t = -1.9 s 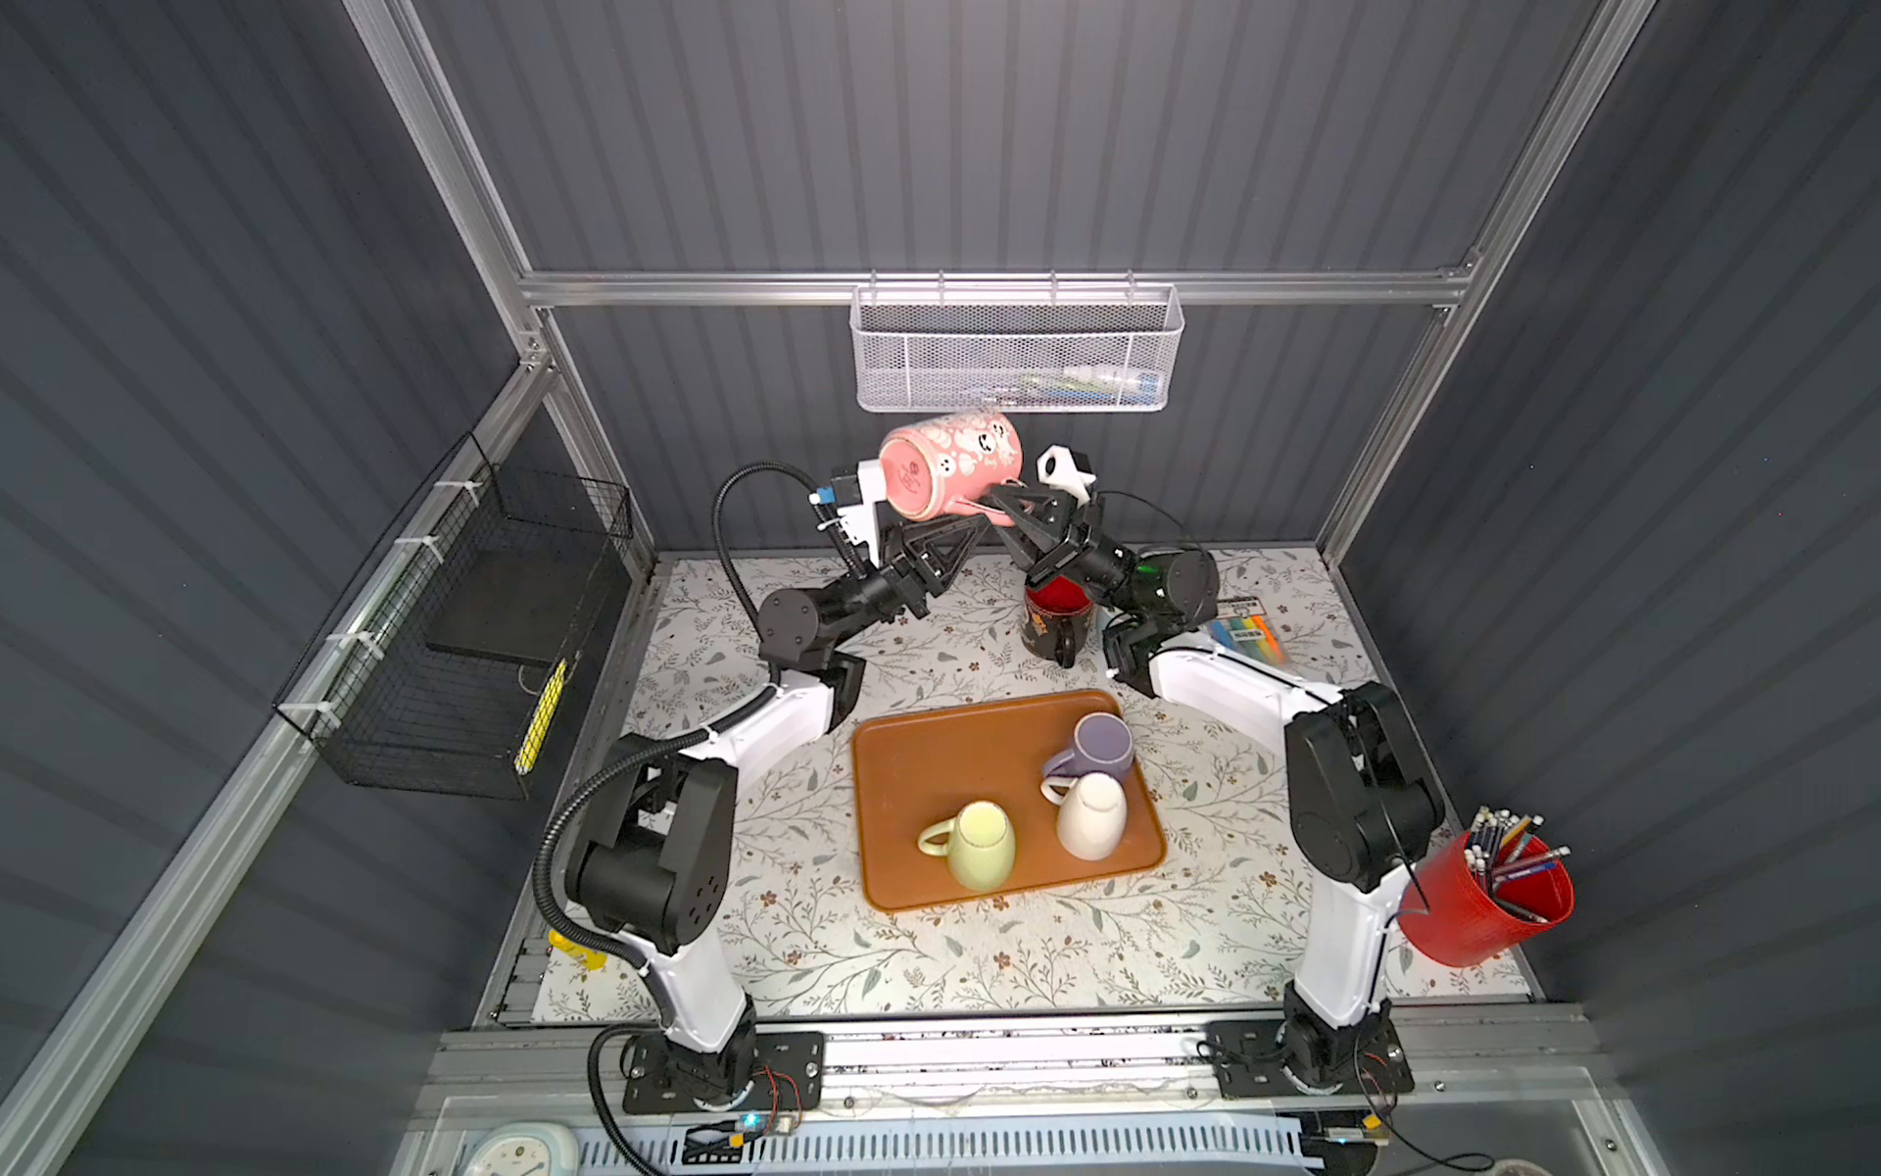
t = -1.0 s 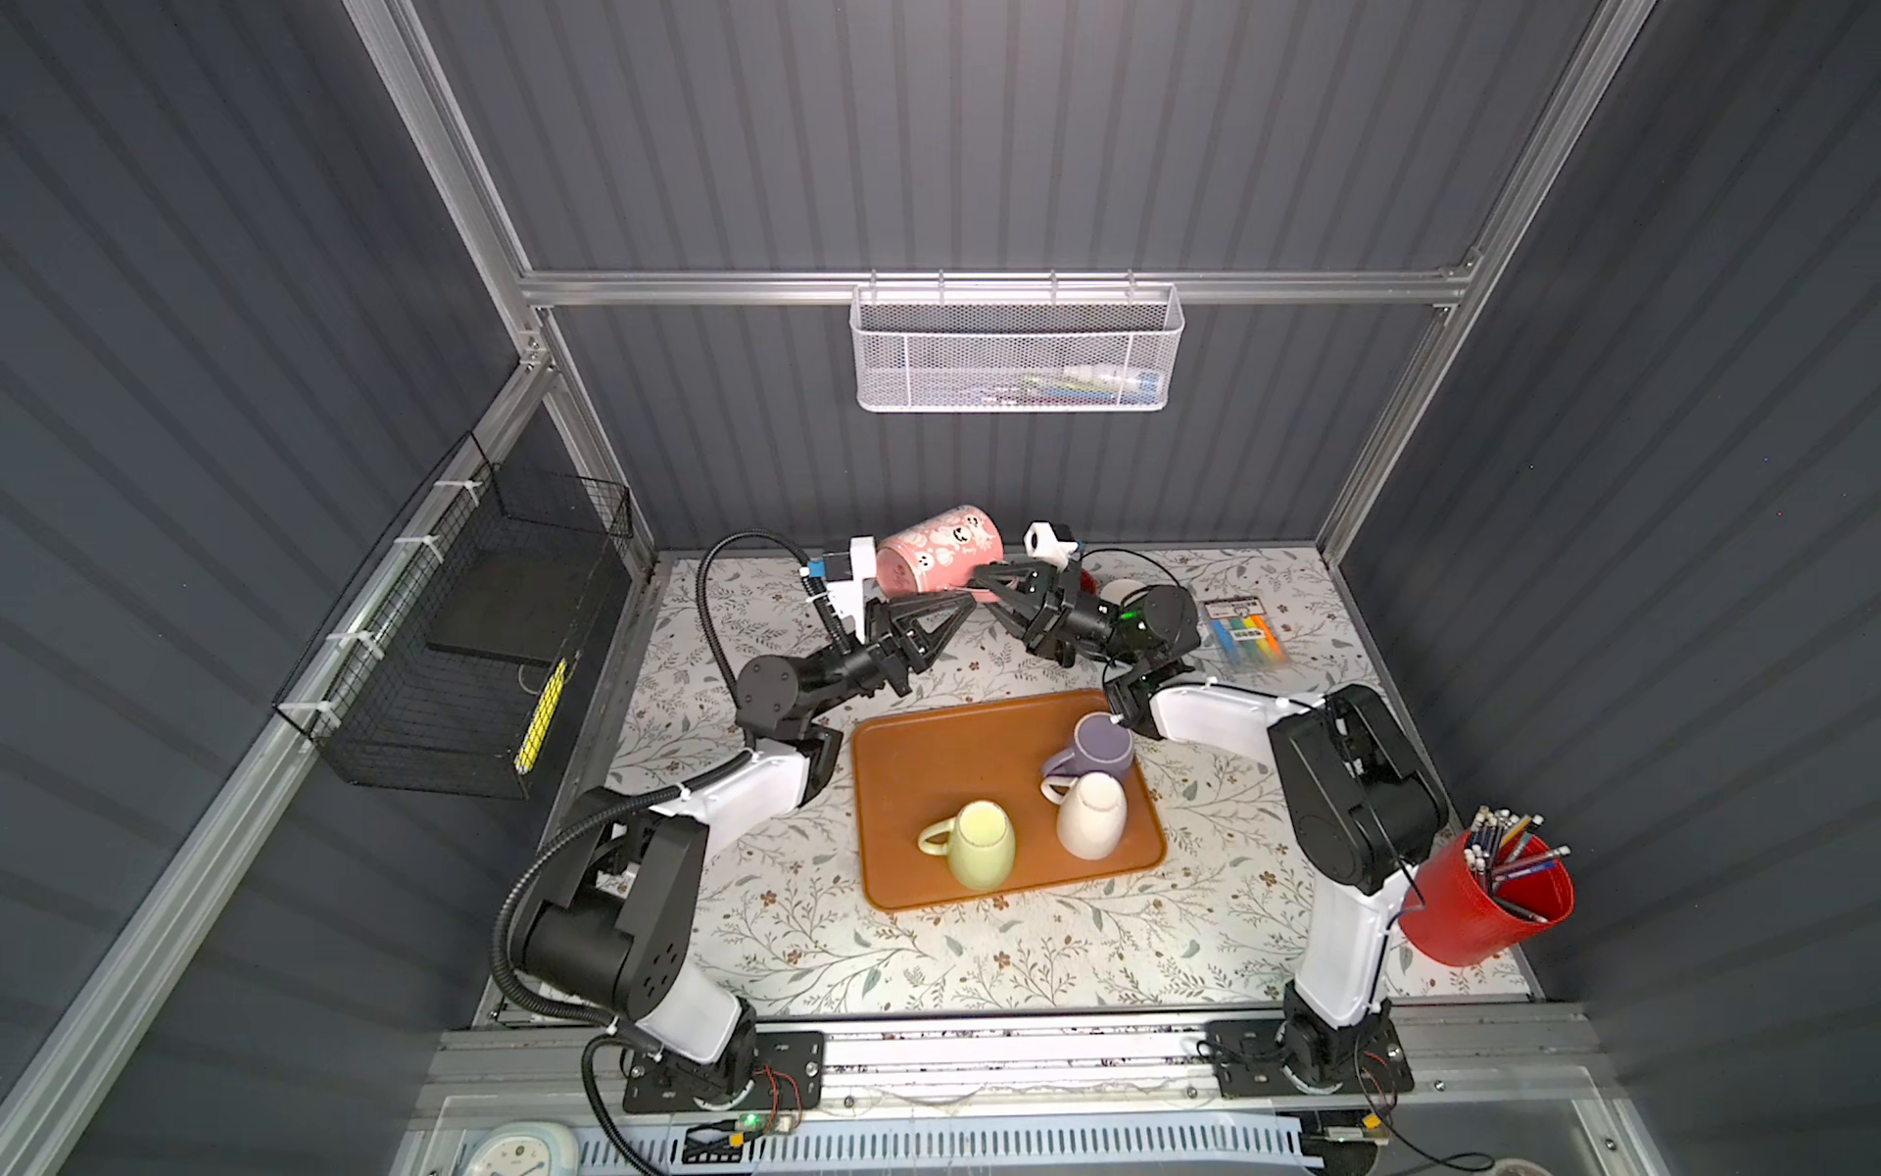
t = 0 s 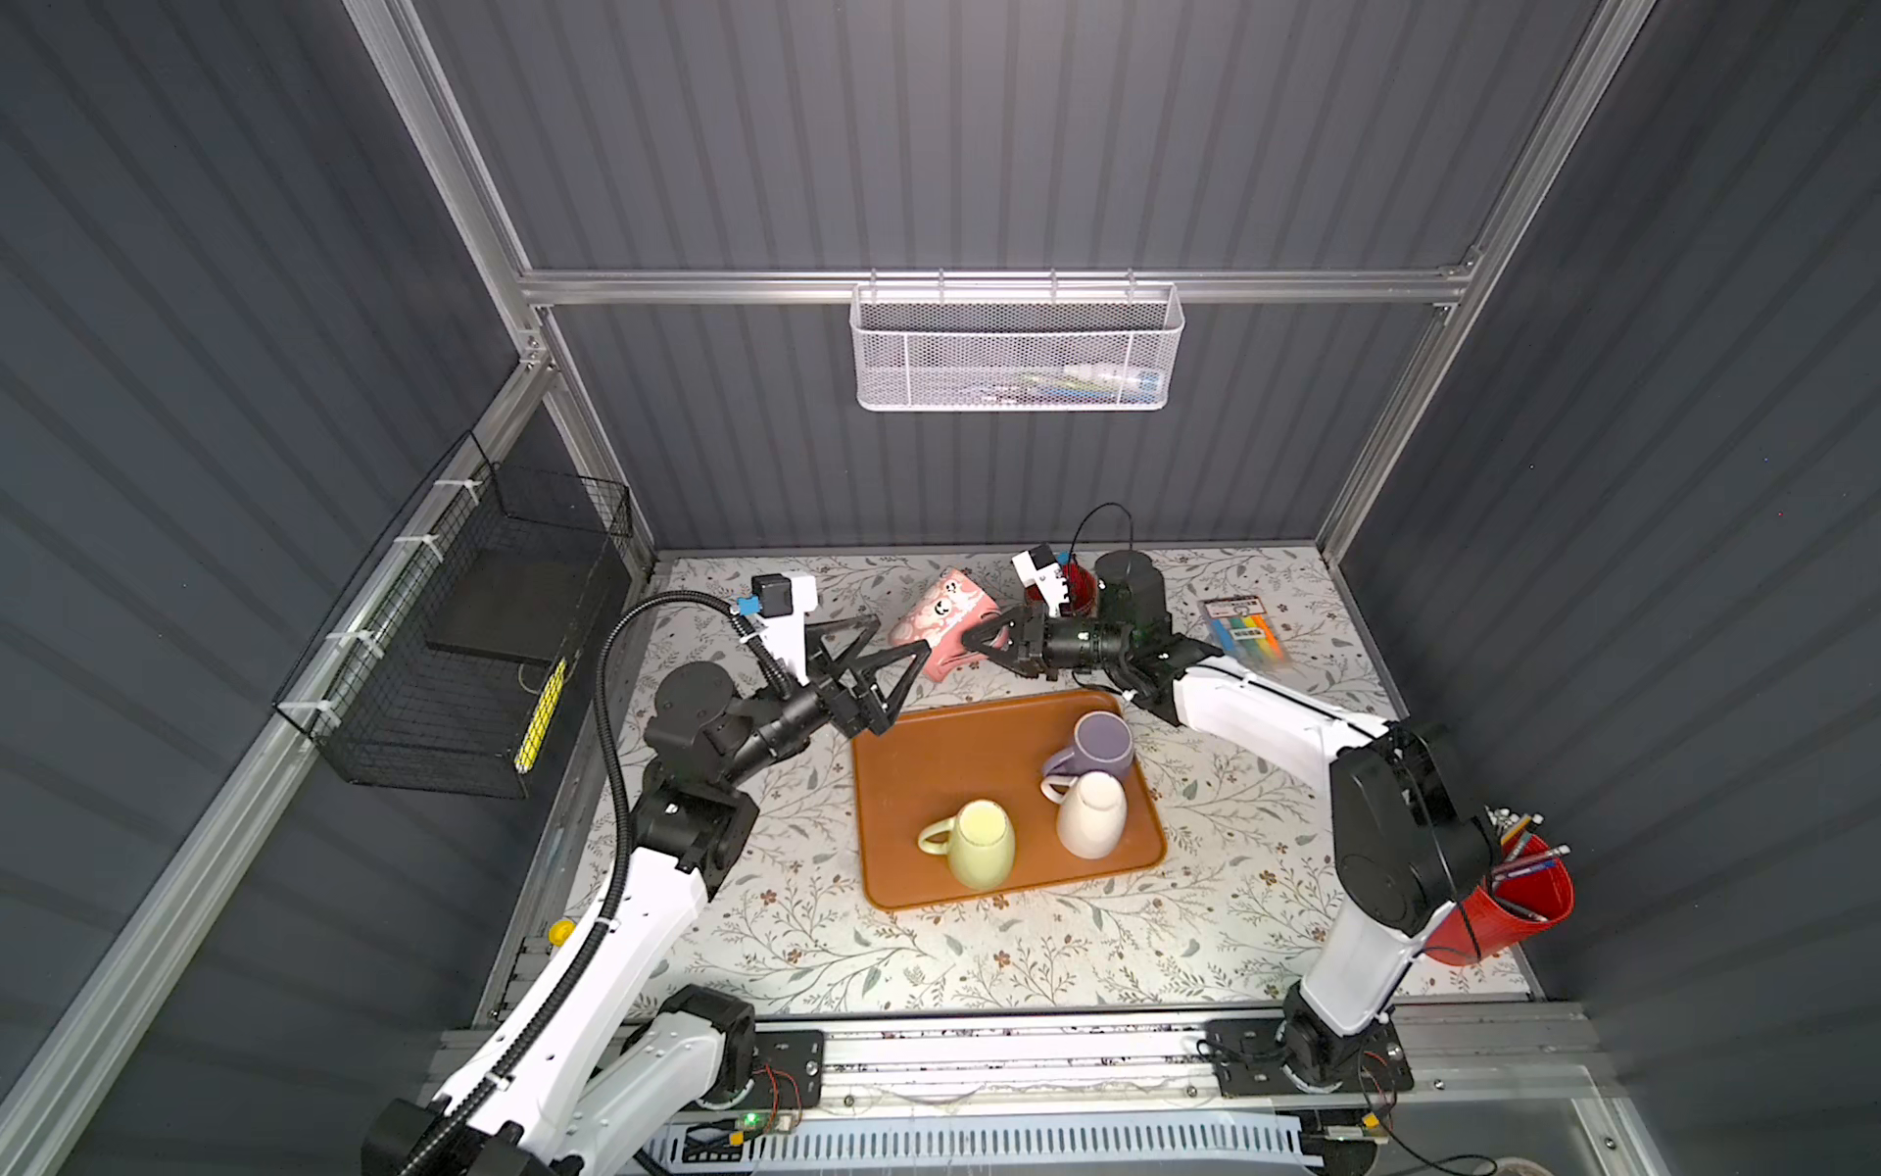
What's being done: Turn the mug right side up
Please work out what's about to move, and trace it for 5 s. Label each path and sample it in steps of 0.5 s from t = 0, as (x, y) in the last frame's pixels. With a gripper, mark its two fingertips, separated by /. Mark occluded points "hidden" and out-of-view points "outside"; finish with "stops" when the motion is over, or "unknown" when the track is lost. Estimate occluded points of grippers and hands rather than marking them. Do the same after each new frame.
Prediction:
pink patterned mug: (944, 617) (936, 627) (944, 632) (949, 632) (952, 623) (971, 614) (982, 609) stops
robot's left gripper: (878, 620)/(925, 646) (816, 653)/(884, 662) (778, 687)/(855, 687) (771, 700)/(850, 700) (774, 705)/(852, 705) (774, 706)/(852, 706) (773, 705)/(852, 705) (774, 706)/(852, 705) (774, 706)/(852, 705) (775, 710)/(853, 710) (794, 713)/(868, 716)
robot's right gripper: (961, 641)/(966, 645) (948, 661)/(956, 659) (948, 658)/(958, 653) (957, 663)/(967, 658) (961, 653)/(971, 647) (978, 639)/(989, 634) (986, 634)/(997, 630) (988, 638)/(999, 634) (988, 639)/(1000, 635) (981, 631)/(1010, 623) (996, 625)/(1035, 613)

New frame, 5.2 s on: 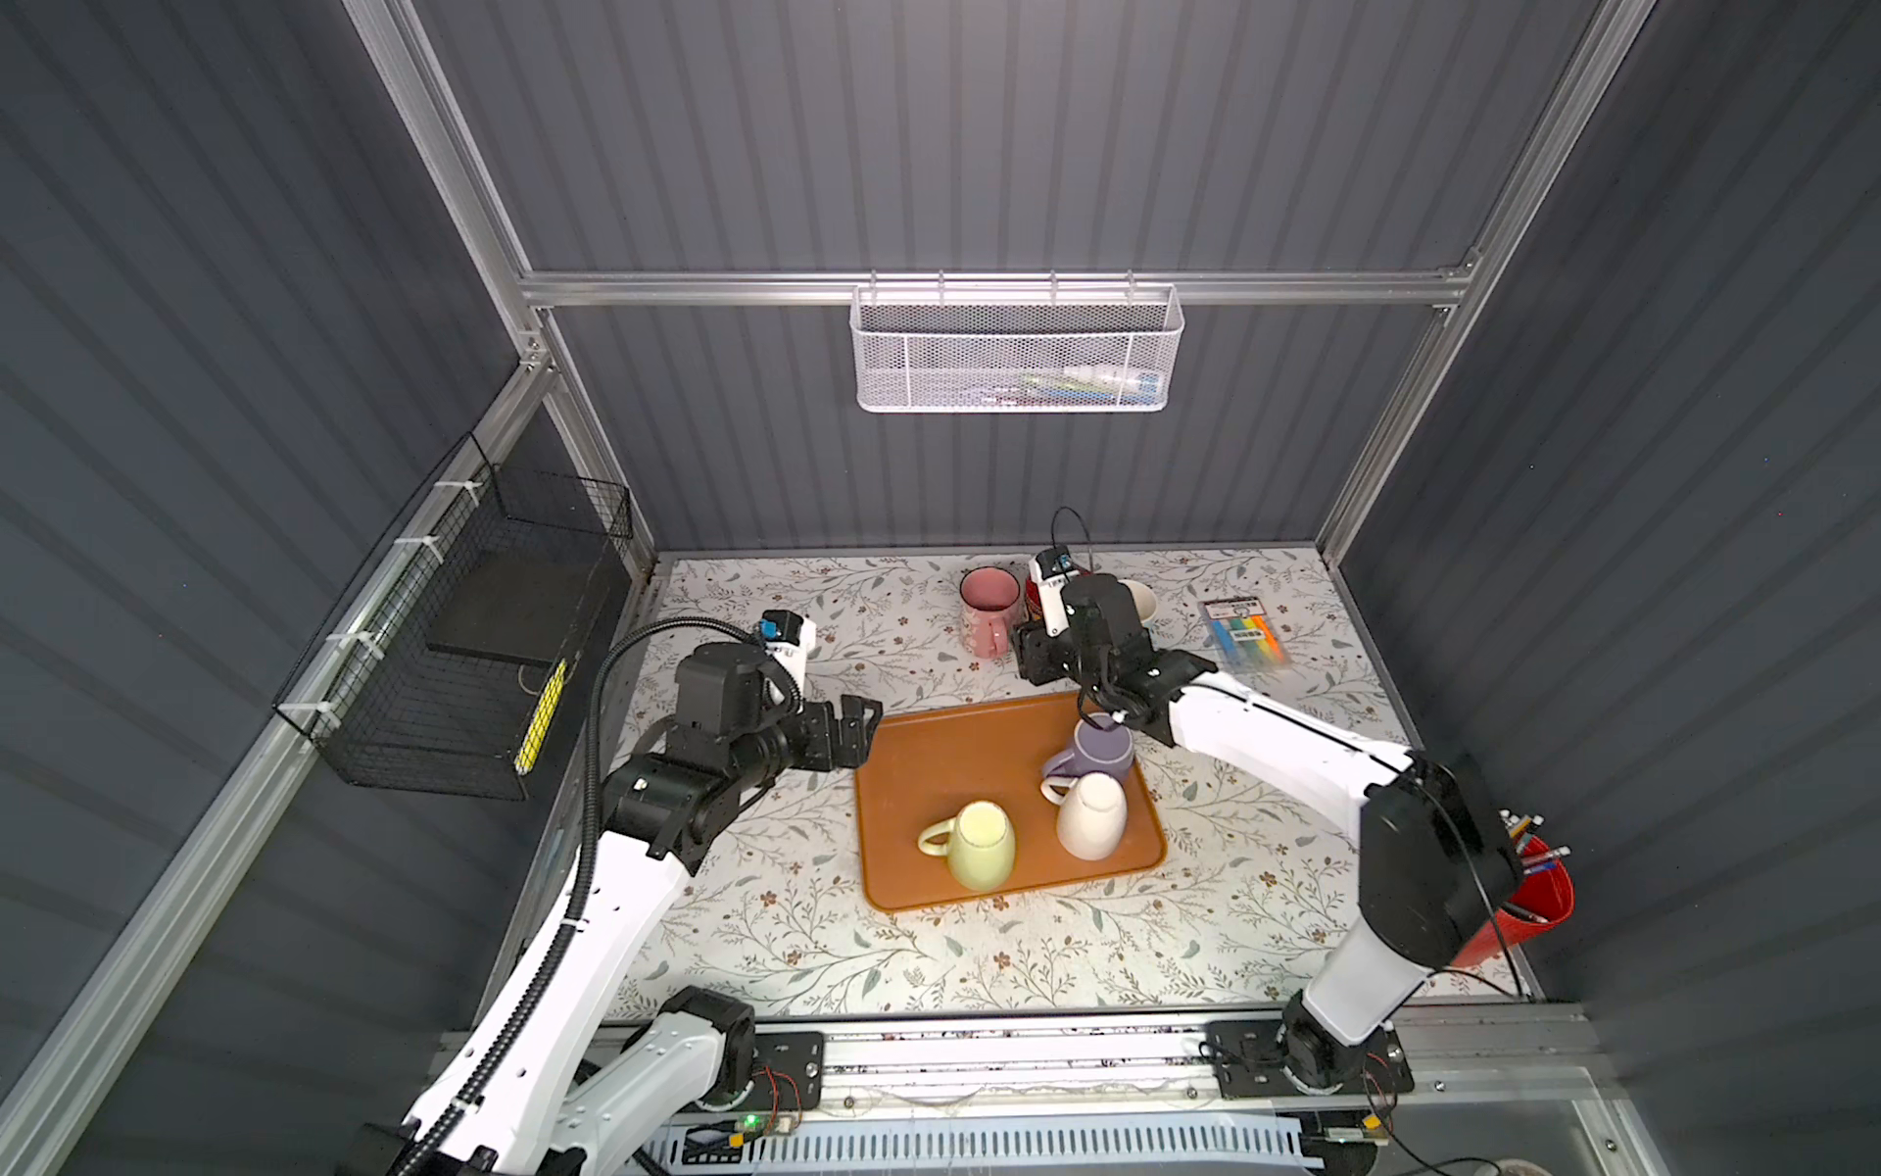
light green mug: (976, 844) (976, 844) (976, 844) (976, 841) (974, 827) (976, 806) (979, 791) (981, 790) (982, 791) (982, 791) hidden
robot's left gripper: (809, 704)/(881, 710) (848, 744)/(903, 752) (874, 769)/(923, 775) (895, 792)/(930, 795) (902, 811)/(922, 813) (920, 820)/(938, 822) (923, 824)/(944, 829) (913, 781)/(953, 792) (937, 795)/(981, 814) (947, 798)/(990, 817) (952, 803)/(988, 819)
robot's right gripper: (1009, 631)/(1051, 618) (1031, 725)/(1072, 706) (1022, 834)/(1062, 805) (1008, 869)/(1049, 841) (992, 850)/(1036, 828) (991, 823)/(1035, 807) (995, 801)/(1039, 788) (1001, 770)/(1044, 755) (1099, 728)/(1145, 724) (1131, 752)/(1174, 758) (1126, 751)/(1166, 756)

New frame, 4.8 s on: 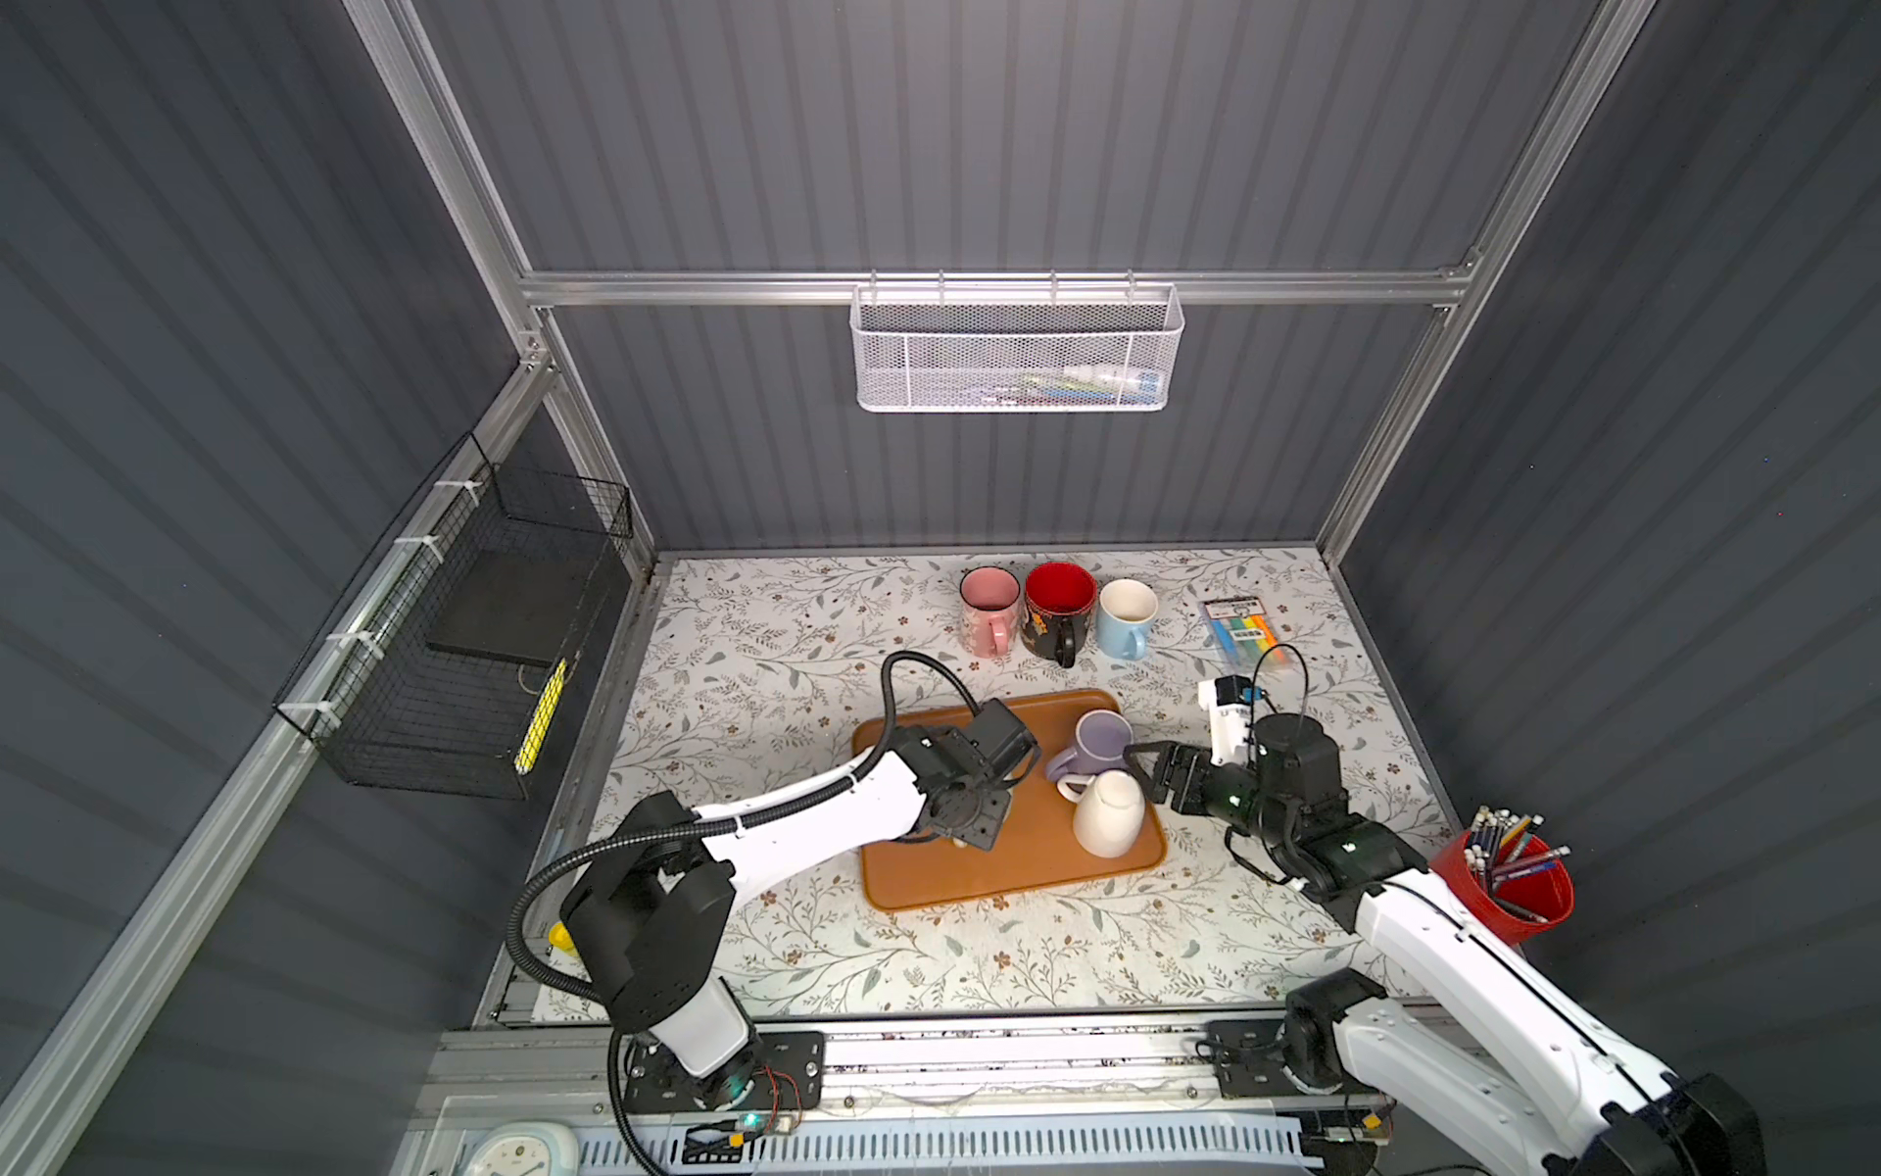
light green mug: hidden (982, 791) (982, 791) (984, 789) (997, 778) (963, 724) (947, 670) (959, 634) (971, 609) (979, 593) (979, 587)
robot's left gripper: (947, 804)/(989, 822) (958, 804)/(987, 817) (964, 808)/(982, 816) (969, 812)/(979, 816) (969, 804)/(980, 808) (931, 748)/(942, 749) (937, 698)/(945, 696) (956, 667)/(963, 666) (973, 645)/(977, 644) (979, 636)/(983, 636) (985, 634)/(988, 634)
robot's right gripper: (1127, 751)/(1168, 756) (1126, 750)/(1166, 756) (1126, 750)/(1166, 757) (1126, 750)/(1166, 757) (1117, 755)/(1154, 759) (1112, 747)/(1141, 744) (1094, 741)/(1108, 737) (1060, 737)/(1068, 729) (1033, 691)/(1037, 682) (1014, 652)/(1015, 646) (1000, 635)/(999, 632)

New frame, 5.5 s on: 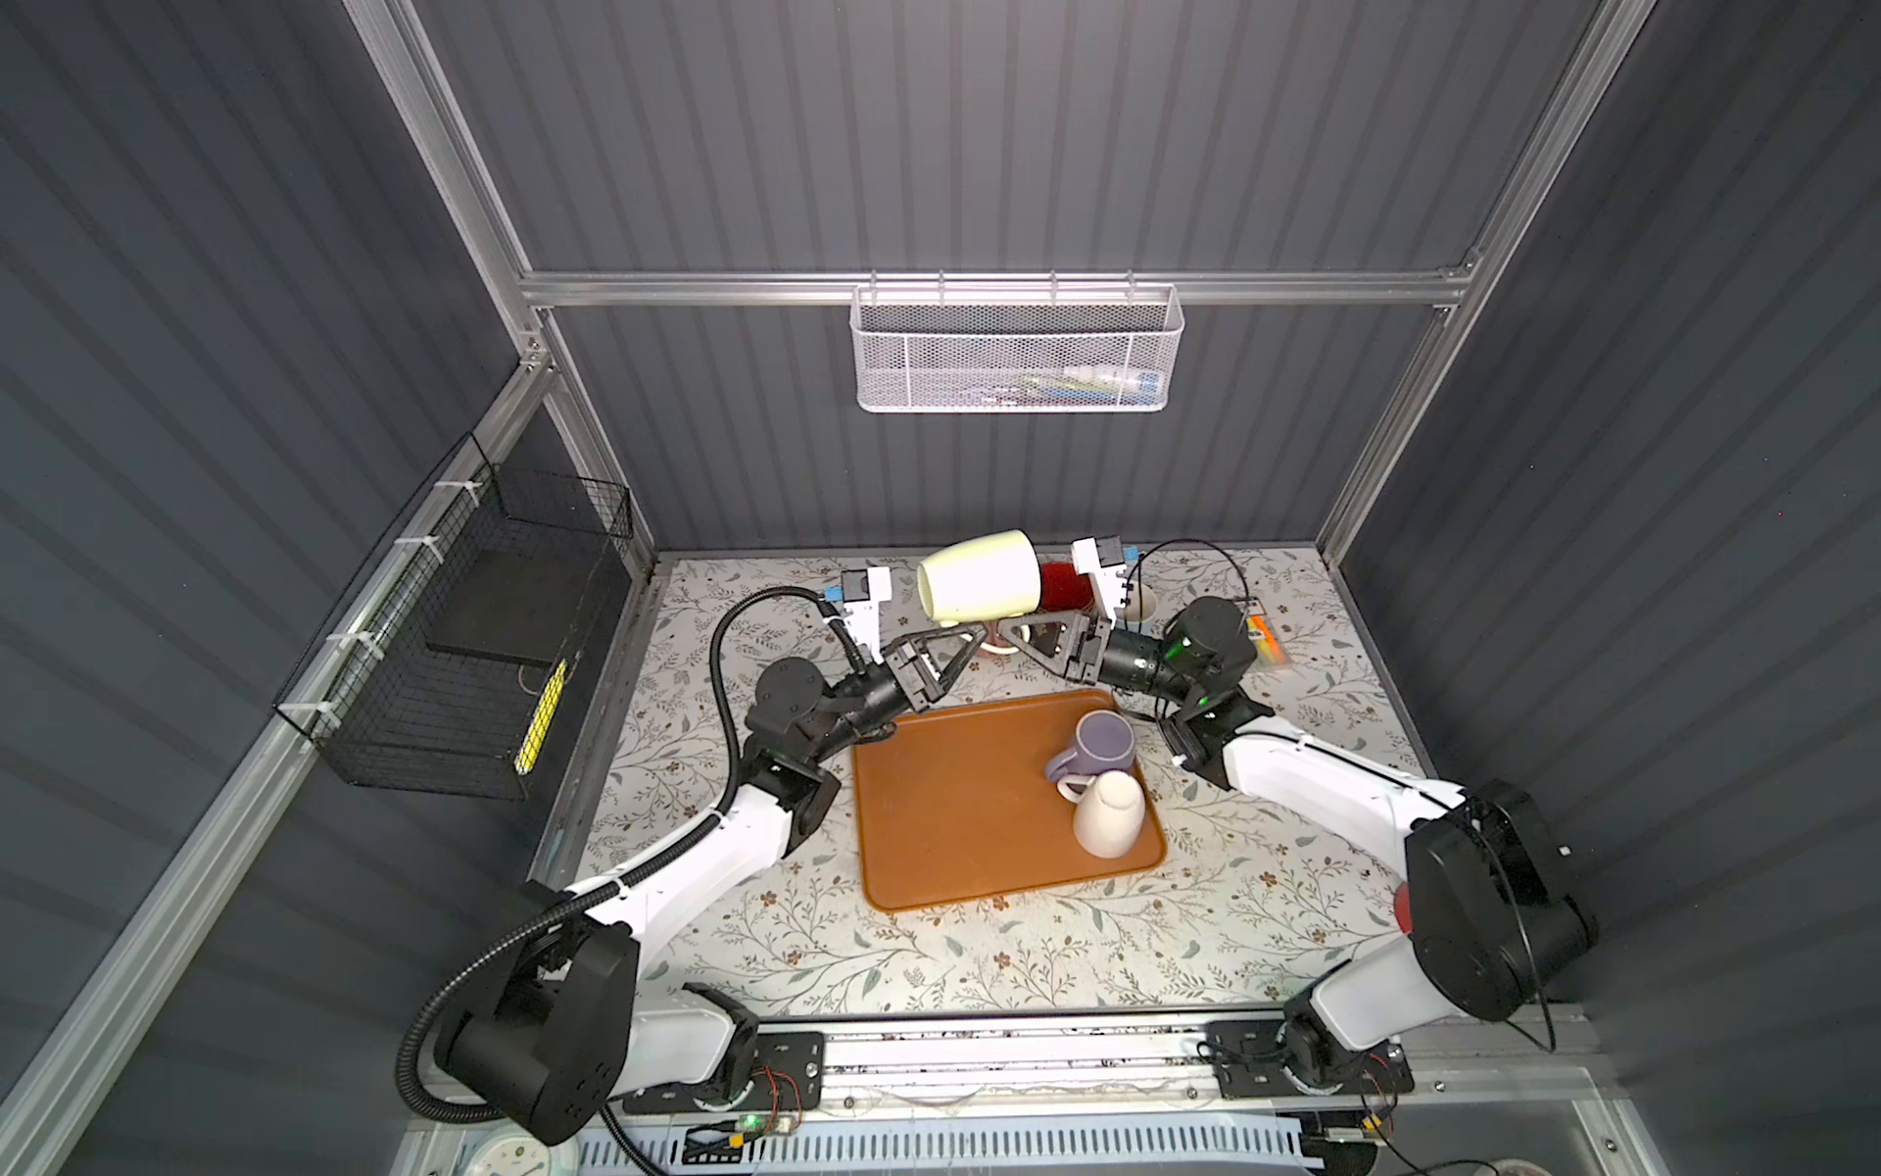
light green mug: (979, 582) (974, 589) (978, 605) (961, 620) (939, 633) (917, 647) (921, 633) (929, 620) stops
robot's left gripper: (984, 630)/(987, 630) (980, 635)/(991, 635) (920, 657)/(962, 663) (811, 673)/(887, 668) (741, 714)/(830, 704) (699, 725)/(794, 713) (711, 748)/(803, 741) stops
robot's right gripper: (997, 627)/(996, 627) (996, 629)/(996, 630) (1004, 642)/(1006, 642) (974, 663)/(981, 662) (948, 679)/(957, 676) (932, 671)/(941, 667) (923, 648)/(931, 643) (937, 643)/(945, 639) stops

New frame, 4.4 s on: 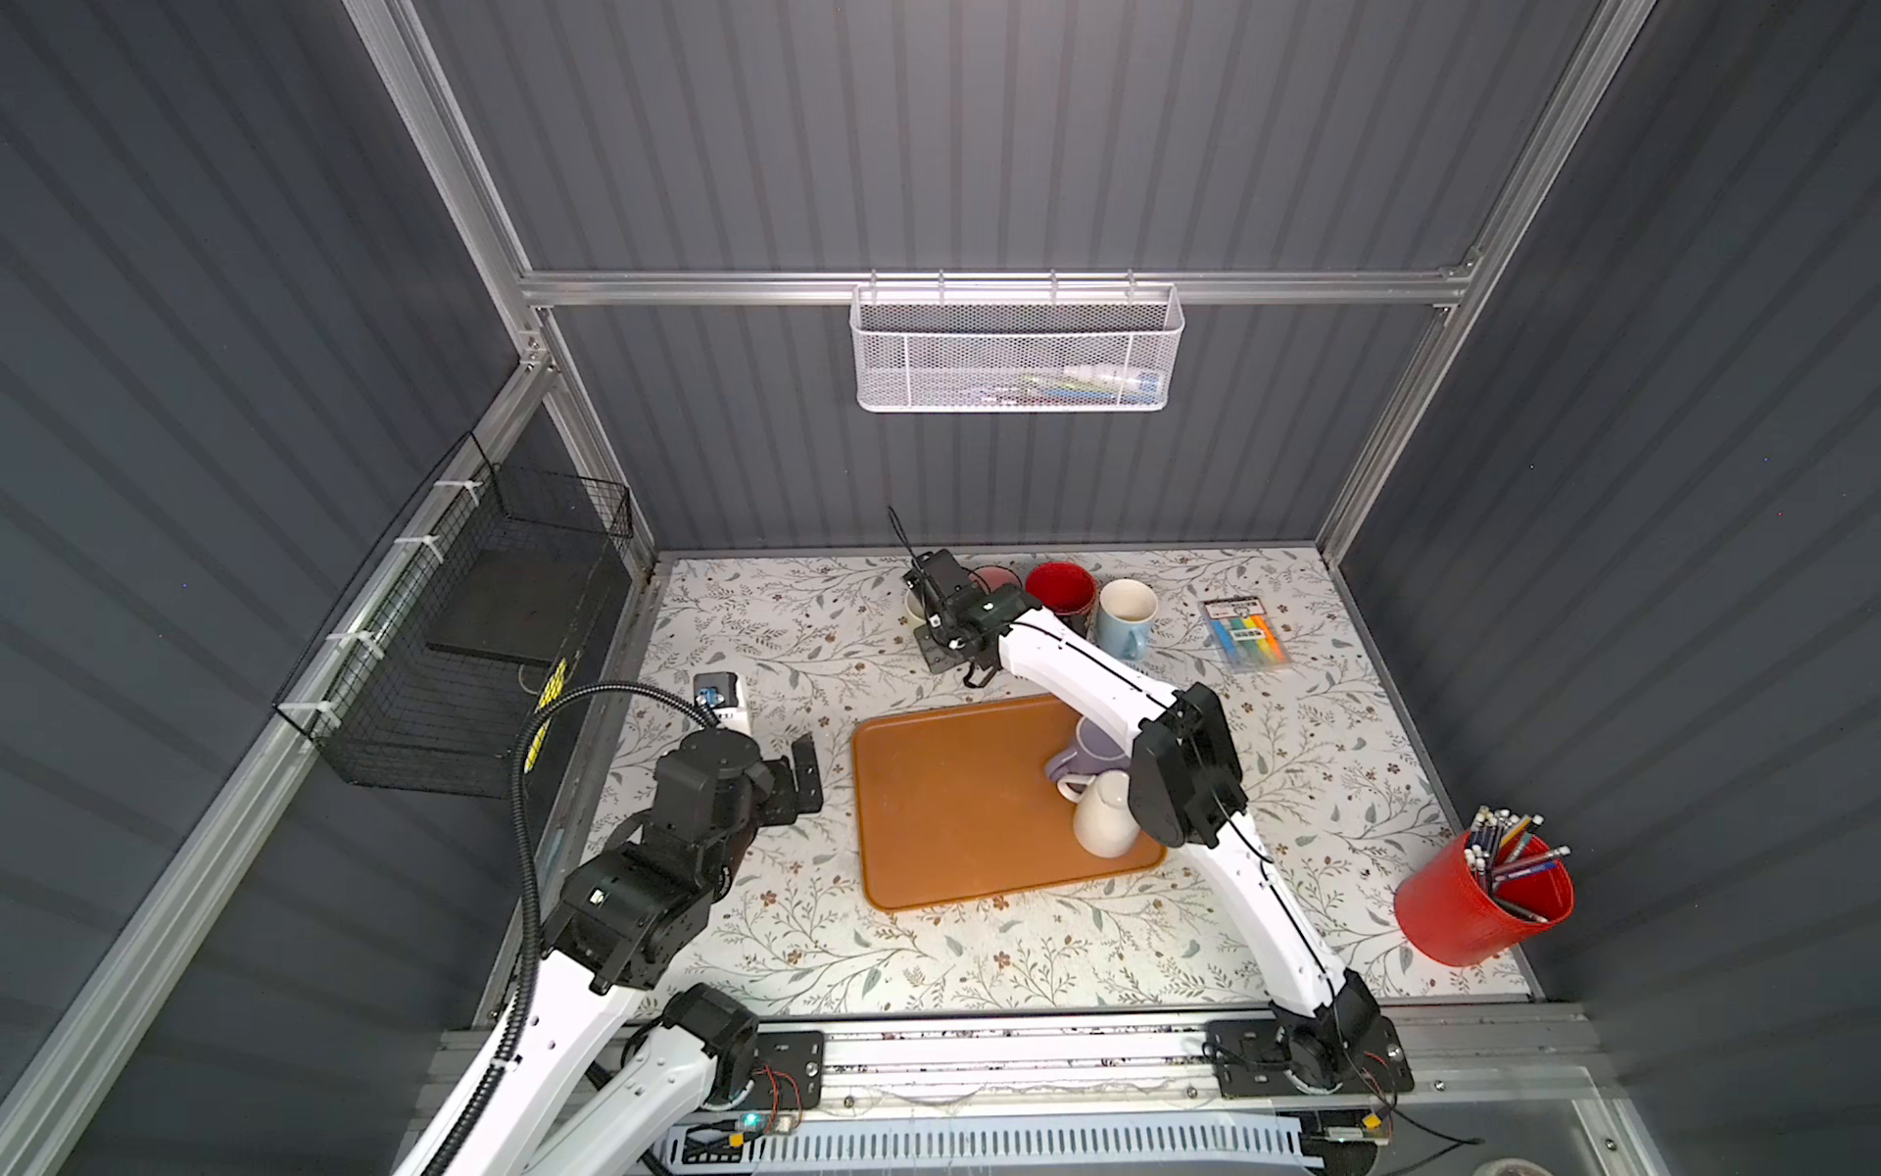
robot's left gripper: (720, 747)/(811, 741) (722, 748)/(812, 743) (739, 747)/(827, 750) (762, 744)/(847, 753) stops
robot's right gripper: (942, 640)/(951, 636) (942, 646)/(950, 642) (925, 647)/(957, 632) (954, 625)/(997, 607) (1056, 686)/(1115, 673) (1096, 723)/(1156, 725) (1072, 724)/(1127, 730) (1053, 715)/(1104, 721) (1067, 705)/(1119, 712) (1096, 703)/(1146, 718) (1066, 719)/(1110, 734)

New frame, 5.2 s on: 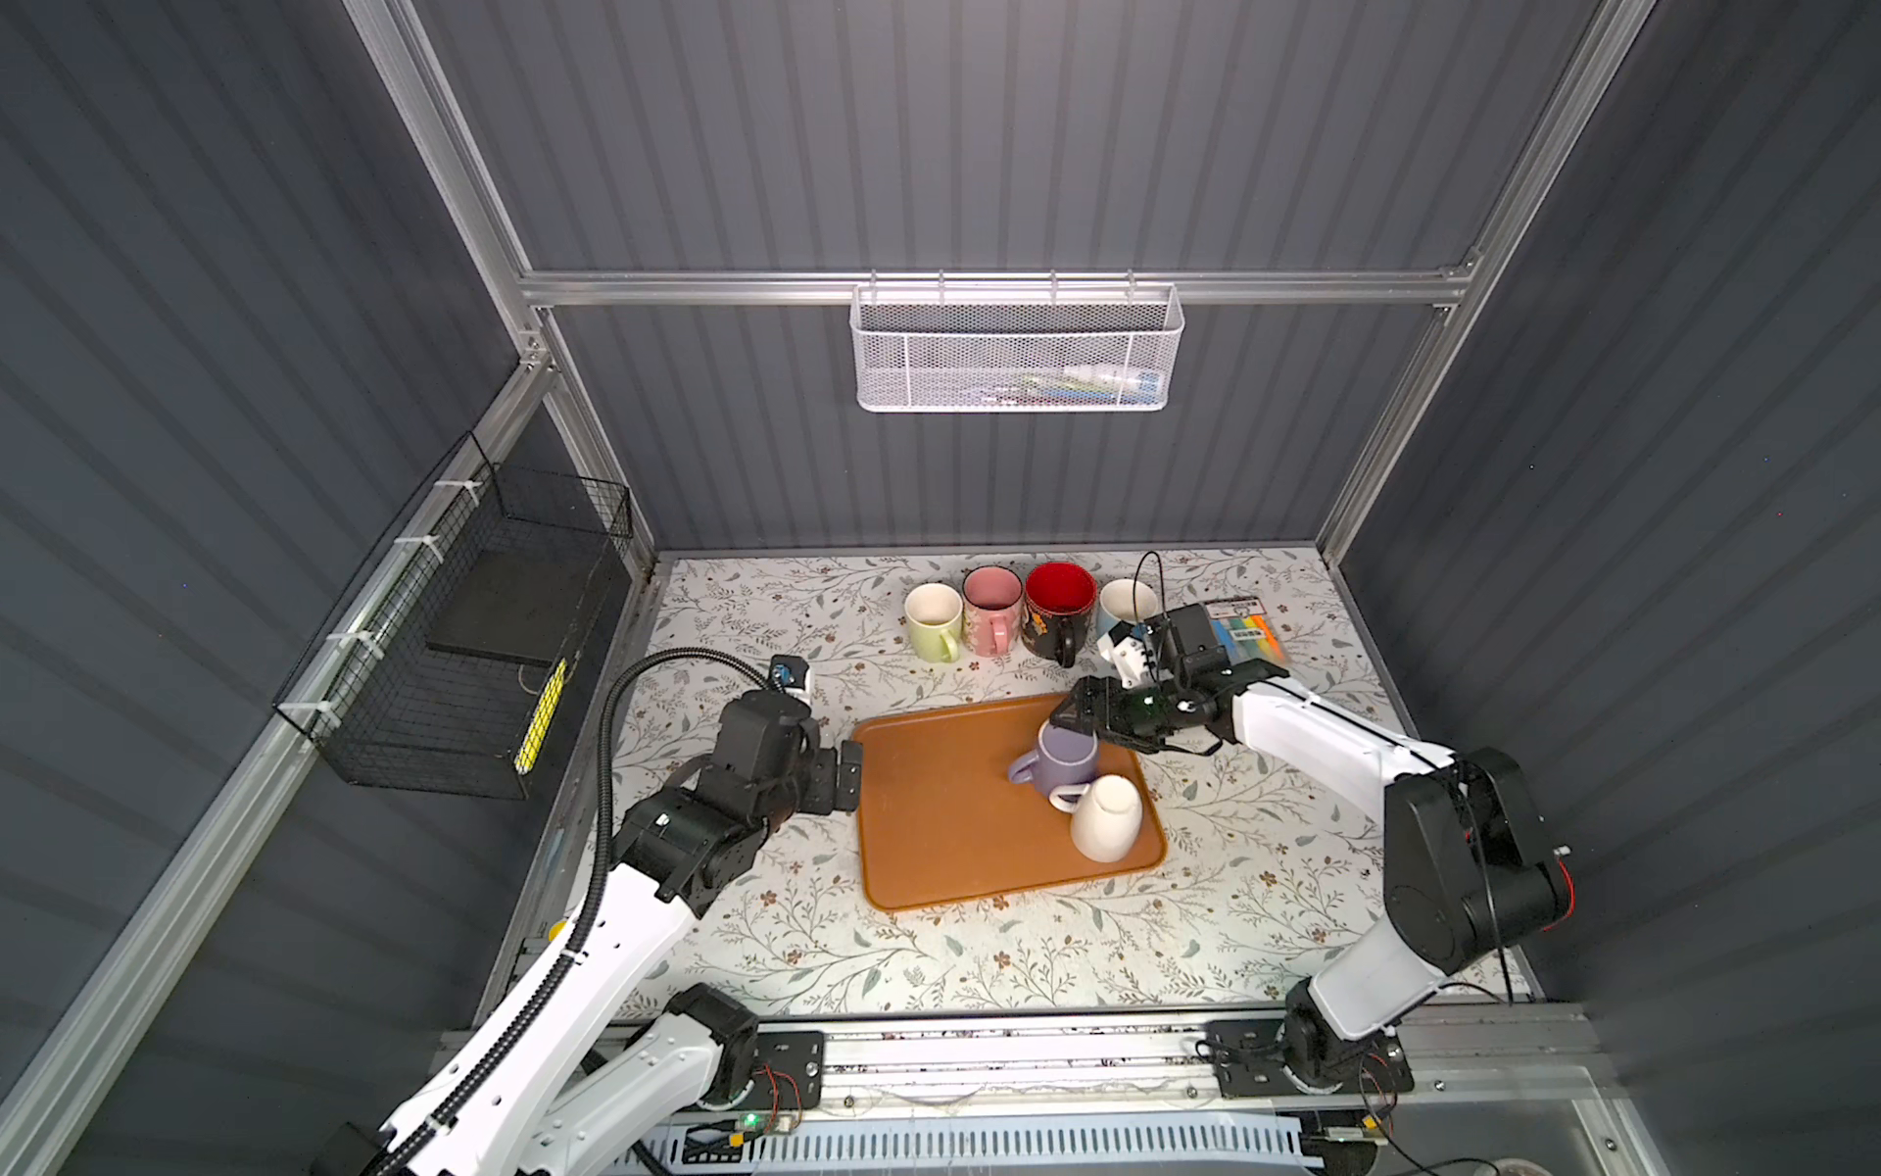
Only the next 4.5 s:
purple mug: (1058, 759) (1017, 767) (1017, 767) (1017, 767) (1017, 767) (1015, 767) (1007, 769) stops
robot's left gripper: (772, 742)/(856, 752) (772, 742)/(856, 752) (826, 754)/(877, 762) (927, 769)/(944, 774) (946, 764)/(958, 767) (973, 770)/(983, 773) (987, 806)/(996, 809) (973, 780)/(986, 783) (892, 760)/(949, 769) (841, 793)/(916, 799)
robot's right gripper: (1051, 720)/(1094, 734) (995, 722)/(1038, 729) (1009, 700)/(1057, 699) (1071, 731)/(1091, 728) (1067, 755)/(1070, 754) (1053, 756)/(1055, 755) (1030, 739)/(1032, 738) (1032, 726)/(1049, 722) (1022, 760)/(1058, 752) (1002, 786)/(1047, 779)

